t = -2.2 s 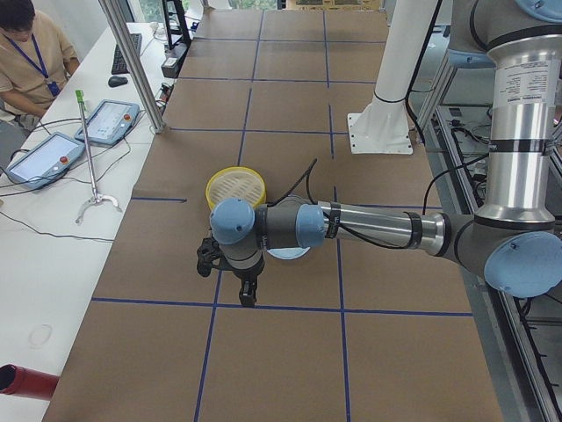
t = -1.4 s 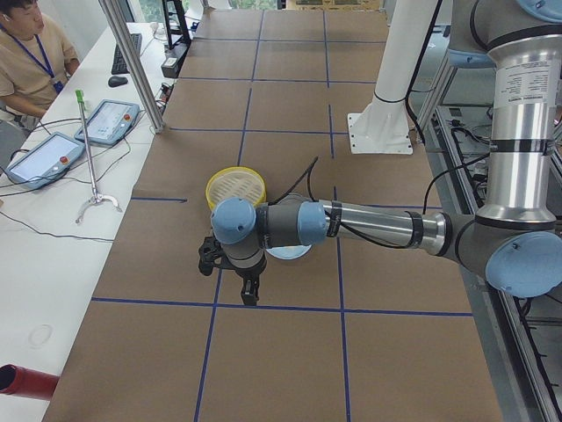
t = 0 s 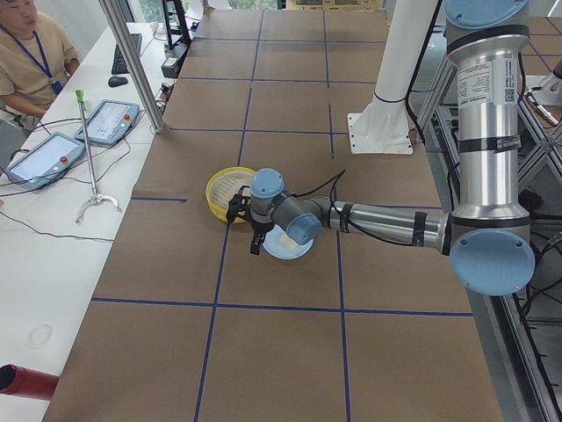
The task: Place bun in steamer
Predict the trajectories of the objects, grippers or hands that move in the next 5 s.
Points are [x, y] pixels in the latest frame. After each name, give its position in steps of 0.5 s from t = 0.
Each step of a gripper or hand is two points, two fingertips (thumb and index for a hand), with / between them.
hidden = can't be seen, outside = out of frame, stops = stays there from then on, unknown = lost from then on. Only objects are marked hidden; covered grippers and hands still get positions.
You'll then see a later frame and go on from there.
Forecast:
cream-white bun: [289, 241] [289, 241] [289, 241] [289, 241] [289, 241] [289, 241] [289, 241] [289, 241] [289, 241] [281, 229] [268, 209]
robot's left gripper: [257, 252]/[265, 229] [272, 247]/[279, 226] [281, 250]/[288, 230] [287, 250]/[292, 230] [285, 252]/[290, 233] [284, 252]/[289, 235] [284, 252]/[289, 236] [285, 250]/[288, 239] [285, 248]/[288, 240] [283, 234]/[285, 227] [271, 208]/[272, 202]

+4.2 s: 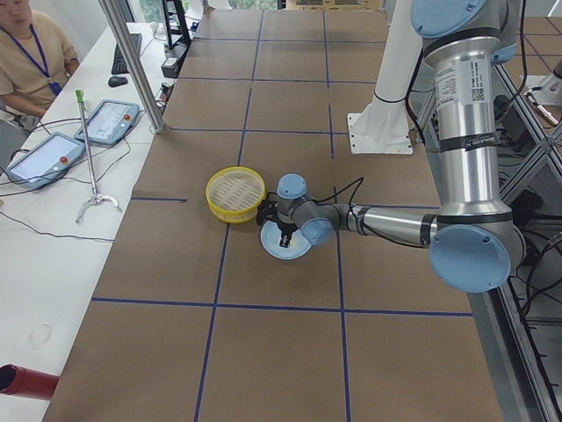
cream-white bun: [289, 241] [276, 222] [263, 202] [252, 186] [248, 188] [244, 190] [241, 192] [241, 192] [241, 192] hidden hidden
robot's left gripper: [285, 246]/[287, 239] [281, 225]/[283, 219] [263, 199]/[265, 193] [249, 193]/[249, 187] [241, 195]/[241, 189] [240, 198]/[240, 192] [241, 198]/[241, 192] [241, 200]/[242, 190] [232, 197]/[232, 178] [218, 219]/[224, 196] [227, 288]/[237, 259]

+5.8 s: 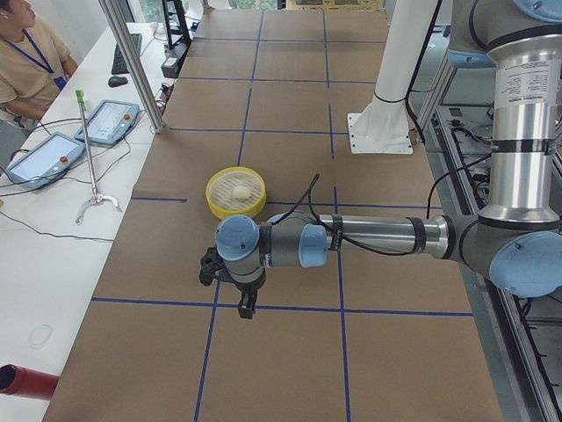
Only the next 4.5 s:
person's hand: outside outside outside outside outside [59, 88]/[64, 91] [65, 85]/[71, 86] [72, 87]/[77, 94] [76, 89]/[79, 102] [75, 89]/[77, 102]
robot's left gripper: [252, 311]/[259, 279] [263, 311]/[269, 278] [258, 316]/[265, 284] [260, 318]/[267, 285] [257, 314]/[264, 282] [257, 307]/[262, 275] stops

